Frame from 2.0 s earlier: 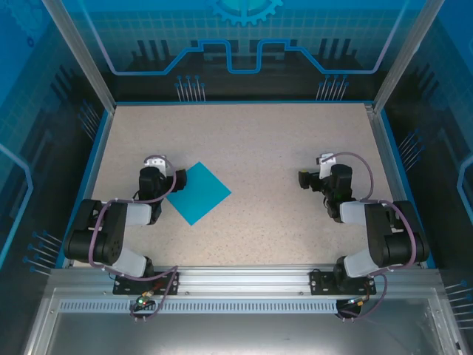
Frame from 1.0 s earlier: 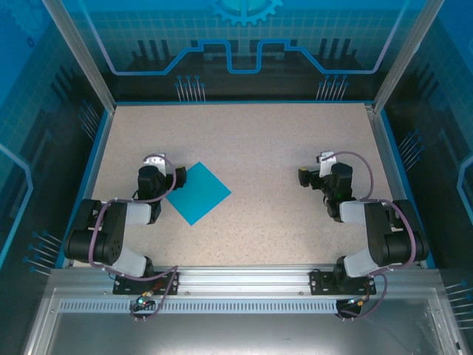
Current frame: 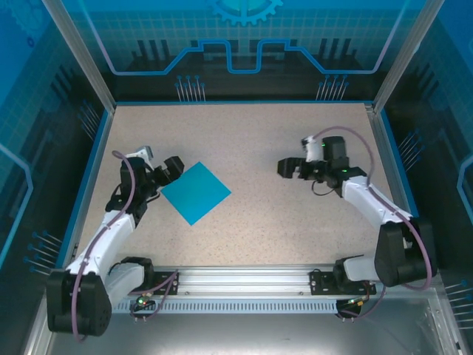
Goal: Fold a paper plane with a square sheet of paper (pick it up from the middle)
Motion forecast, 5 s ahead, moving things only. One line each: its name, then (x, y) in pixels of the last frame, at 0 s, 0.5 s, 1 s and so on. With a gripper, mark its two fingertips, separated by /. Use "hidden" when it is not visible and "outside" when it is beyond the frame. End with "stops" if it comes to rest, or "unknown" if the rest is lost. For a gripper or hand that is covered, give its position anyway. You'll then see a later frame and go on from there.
teal square paper sheet: (196, 192) (196, 192) (196, 192) (223, 195) (245, 197) (248, 198) (250, 198) (253, 199) (256, 200) (254, 199) (253, 198)
robot's left gripper: (159, 171)/(178, 161) (178, 190)/(197, 179) (157, 198)/(177, 184) (166, 199)/(185, 185) (180, 200)/(198, 188) (180, 203)/(198, 193) (186, 203)/(203, 194) (188, 206)/(206, 198) (188, 199)/(206, 193) (188, 197)/(207, 192) (187, 195)/(206, 190)
robot's right gripper: (277, 167)/(295, 167) (220, 186)/(236, 182) (193, 195)/(208, 191) (217, 194)/(232, 192) (243, 202)/(259, 203) (234, 186)/(249, 184) (251, 184)/(265, 188) (251, 183)/(272, 184) (251, 208)/(269, 209) (247, 207)/(266, 204) (251, 189)/(277, 181)

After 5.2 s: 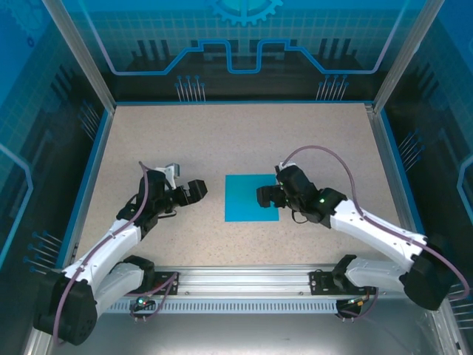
robot's right gripper: (262, 192)/(288, 188) (244, 200)/(269, 197) (238, 200)/(263, 198) (239, 201)/(264, 199) (237, 201)/(262, 199) (238, 201)/(260, 199) (239, 200)/(263, 197) (238, 201)/(261, 199) stops

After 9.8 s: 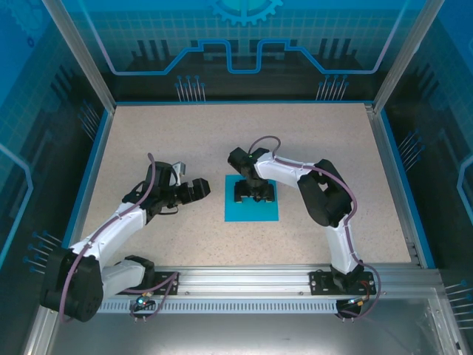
teal square paper sheet: (252, 197) (249, 196) (246, 194) (243, 192) (249, 194) (253, 196) stops
robot's left gripper: (188, 195)/(208, 188) (188, 195)/(208, 188) (188, 193)/(208, 186) (193, 192)/(212, 185) (207, 191)/(226, 184) (215, 192)/(234, 185) (215, 193)/(235, 186) (216, 192)/(235, 184) (217, 190)/(236, 183) (220, 189)/(234, 183) (224, 189)/(234, 185)
robot's right gripper: (243, 202)/(265, 202) (243, 201)/(259, 201) (242, 198)/(249, 198) (244, 192)/(251, 195) (253, 197)/(267, 202) (259, 199)/(275, 203) stops

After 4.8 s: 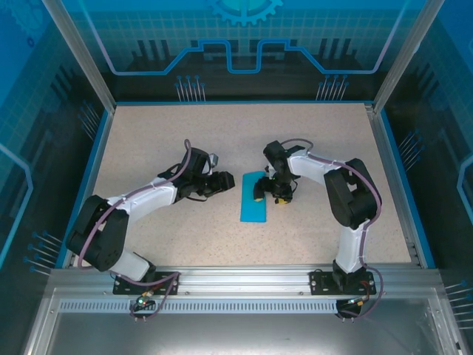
robot's left gripper: (223, 188)/(234, 184) (225, 188)/(235, 184) (235, 189)/(239, 188) (248, 193)/(248, 193) (248, 198)/(248, 198) stops
robot's right gripper: (258, 201)/(276, 203) (258, 201)/(277, 203) (259, 201)/(277, 203) (259, 202)/(277, 204) (259, 202)/(277, 204) (258, 197)/(277, 200) (256, 189)/(256, 189) (257, 197)/(257, 197) (261, 203)/(261, 203) (262, 203)/(262, 203) (261, 209)/(261, 209)

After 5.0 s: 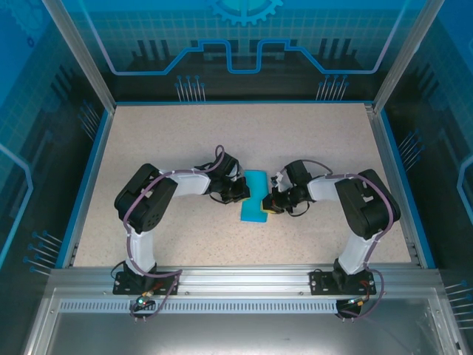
robot's right gripper: (261, 209)/(261, 209) (261, 209)/(261, 209) (263, 217)/(263, 217) (261, 221)/(261, 221) (263, 214)/(263, 214) (262, 201)/(262, 201) (263, 195)/(263, 195) (264, 191)/(264, 191) (263, 188)/(263, 188) (265, 196)/(265, 196) (264, 186)/(264, 186)

